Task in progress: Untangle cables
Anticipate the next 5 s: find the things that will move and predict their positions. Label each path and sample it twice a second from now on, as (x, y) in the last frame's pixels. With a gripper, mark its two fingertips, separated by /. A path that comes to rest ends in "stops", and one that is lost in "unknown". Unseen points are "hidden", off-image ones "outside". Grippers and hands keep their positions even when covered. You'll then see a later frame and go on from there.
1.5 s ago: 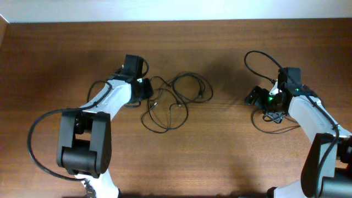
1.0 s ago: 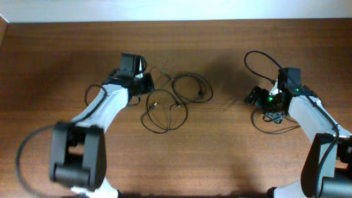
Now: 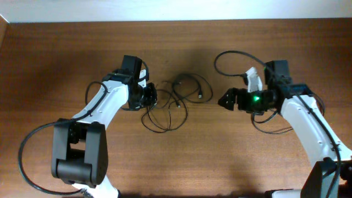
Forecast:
long black cable: (184, 96) (184, 96) (184, 96) (184, 96) (180, 95) (169, 92) (167, 94) (165, 94) (166, 86) (172, 80) (189, 74)
thin black cable: (163, 109) (163, 109) (163, 109) (162, 108) (160, 98) (143, 80) (142, 85) (142, 88) (141, 88) (136, 88) (136, 90)
robot's left gripper: (153, 102)/(154, 101) (151, 86)/(163, 85) (162, 96)/(178, 102) (166, 102)/(173, 105) (171, 97)/(171, 97) (144, 64)/(144, 64) (143, 75)/(143, 75) (147, 76)/(147, 76) (146, 78)/(146, 78) (136, 78)/(136, 78) (136, 83)/(136, 83)
robot's right gripper: (219, 103)/(238, 107) (215, 104)/(236, 106) (222, 104)/(245, 105) (222, 104)/(245, 105) (222, 104)/(245, 105) (217, 104)/(238, 105) (185, 90)/(201, 84) (170, 88)/(180, 84) (174, 70)/(174, 70) (199, 62)/(199, 62) (246, 50)/(246, 49)

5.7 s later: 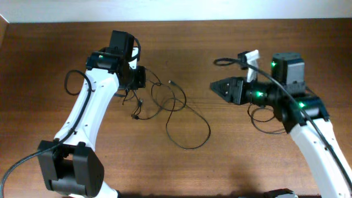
long black cable: (174, 111) (174, 111) (174, 111) (174, 111) (174, 111) (173, 109) (173, 109) (172, 107) (177, 97) (178, 100) (179, 107)
robot's right gripper: (212, 86)/(217, 85) (176, 106)/(189, 105) (181, 102)/(200, 99) (181, 102)/(200, 99) (181, 102)/(200, 99) (182, 103)/(198, 102) (172, 91)/(183, 89) (170, 85)/(170, 85) (191, 60)/(191, 60) (182, 103)/(182, 103) (174, 91)/(194, 89)

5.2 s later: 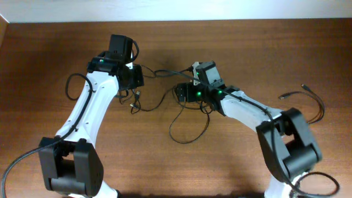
long black cable: (180, 110) (179, 110) (177, 112) (177, 112) (179, 113) (179, 113) (178, 114) (180, 111) (197, 98) (214, 85) (233, 79)
robot's right gripper: (176, 91)/(195, 88) (185, 95)/(185, 95) (178, 100)/(197, 92) (176, 90)/(191, 82) (191, 118)/(205, 112) (202, 87)/(226, 86) (179, 101)/(202, 99) (175, 97)/(195, 91) (195, 99)/(196, 99) (209, 71)/(210, 71) (260, 55)/(260, 55)

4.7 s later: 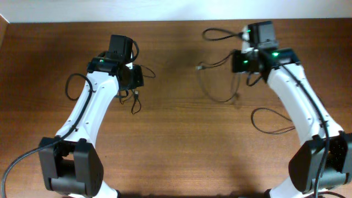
long black cable: (221, 80) (241, 78) (252, 81) (254, 86) (254, 86) (254, 86) (252, 84) stops
thin black cable: (135, 90) (135, 90) (135, 90) (135, 90) (135, 90) (135, 90) (135, 90) (135, 92) (137, 95) (139, 99) (141, 102)
robot's left gripper: (132, 81)/(132, 81) (132, 81)/(132, 81) (132, 81)/(132, 81) (132, 81)/(132, 81) (132, 81)/(132, 81) (132, 81)/(132, 81) (132, 81)/(132, 81) (132, 82)/(132, 82) (138, 90)/(142, 89) (131, 82)/(153, 78) (94, 86)/(120, 78)
robot's right gripper: (238, 61)/(239, 61) (261, 62)/(261, 62) (270, 77)/(285, 87) (271, 87)/(294, 99) (265, 81)/(286, 94) (260, 88)/(280, 101) (253, 79)/(274, 92) (221, 102)/(244, 108) (192, 107)/(215, 109) stops

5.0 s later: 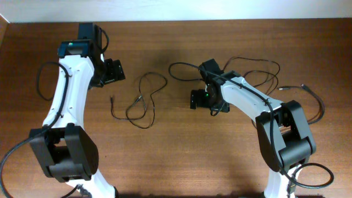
thin black cable: (141, 102) (141, 102) (141, 102) (141, 102) (148, 101) (153, 99) (156, 100) (158, 100) (159, 101) (159, 100) (158, 98)
robot's right gripper: (192, 107)/(215, 109) (160, 96)/(177, 102) (138, 106)/(160, 105) (140, 106)/(163, 102) (160, 100)/(181, 97) (157, 104)/(164, 101) (164, 106)/(175, 100) (168, 98)/(168, 98) (170, 101)/(170, 101) (157, 99)/(177, 91) (166, 96)/(167, 96)

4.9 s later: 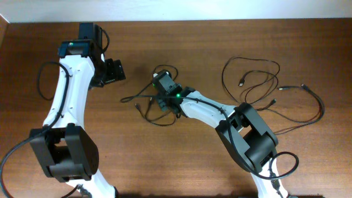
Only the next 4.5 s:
thin black cable: (158, 98) (177, 81) (212, 86) (210, 87) (207, 88) stops
robot's right gripper: (165, 96)/(167, 94) (181, 71)/(181, 71) (216, 76)/(217, 76) (205, 77)/(227, 75) stops

